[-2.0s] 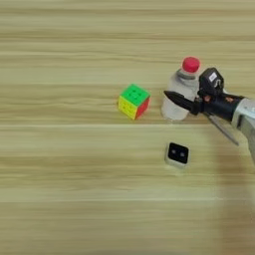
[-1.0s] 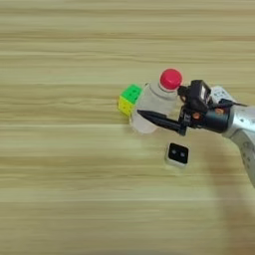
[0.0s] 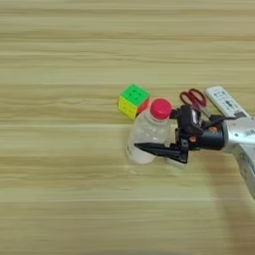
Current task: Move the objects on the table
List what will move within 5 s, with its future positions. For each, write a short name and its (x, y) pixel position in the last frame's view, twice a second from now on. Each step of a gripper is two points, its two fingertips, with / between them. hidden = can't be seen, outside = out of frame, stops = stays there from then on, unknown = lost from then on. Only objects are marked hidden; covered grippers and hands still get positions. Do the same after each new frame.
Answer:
clear plastic bottle with red cap: (148, 132) (149, 137) (149, 138) (149, 138) (149, 133) stops
black robot gripper: (134, 145)/(137, 114) (134, 150)/(136, 119) (134, 151)/(136, 120) (135, 151)/(136, 120) (134, 155)/(137, 111) (132, 149)/(137, 105) (134, 126)/(142, 80) (143, 95)/(157, 51) (153, 57)/(174, 25) (152, 44)/(177, 22) (132, 71)/(157, 50)

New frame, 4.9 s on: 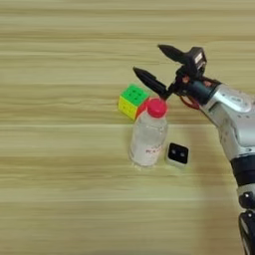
Rubik's cube: (134, 102) (134, 102) (134, 102) (134, 102) (134, 101) (135, 101) (135, 101) (147, 87) (170, 76) (171, 102) (179, 113)
black robot gripper: (133, 67)/(158, 45) (129, 88)/(152, 67) (127, 102)/(148, 79) (128, 108)/(148, 85) (129, 111)/(148, 89) (132, 110)/(148, 93) (133, 110)/(148, 93) (144, 97)/(161, 81) (167, 85)/(185, 71) (171, 113)/(184, 93) (181, 125)/(193, 103)

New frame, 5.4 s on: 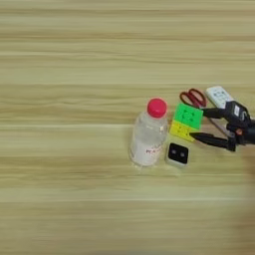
black robot gripper: (189, 134)/(200, 111) (190, 139)/(201, 112) (189, 134)/(199, 104) (188, 124)/(202, 93) (189, 109)/(206, 79) (190, 95)/(211, 68) (200, 94)/(223, 73) (210, 100)/(235, 81) (214, 108)/(241, 91) (218, 113)/(246, 99) (220, 116)/(244, 104)

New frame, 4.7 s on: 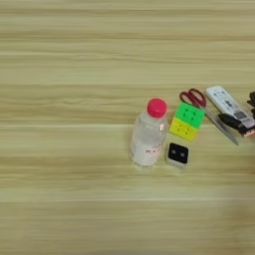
white remote control: (230, 108) (230, 108) (230, 107) (231, 102) (224, 89) (204, 75) (187, 67) (183, 85) (179, 103) (175, 121) (172, 141)
black robot gripper: (218, 115)/(247, 102) (220, 116)/(243, 106) (223, 116)/(242, 106) (224, 111)/(243, 102) (217, 100)/(235, 89) (198, 89)/(214, 73) (183, 85)/(196, 63) (183, 104)/(190, 78) (182, 123)/(185, 92) (182, 142)/(179, 108) (179, 159)/(175, 127)

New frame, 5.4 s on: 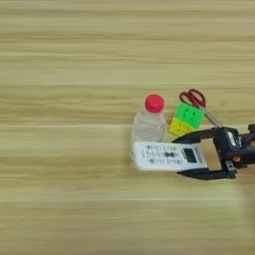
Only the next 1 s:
white remote control: (170, 157) (171, 176) (173, 195)
black robot gripper: (177, 173)/(172, 142) (180, 191)/(172, 161) (182, 209)/(173, 180)

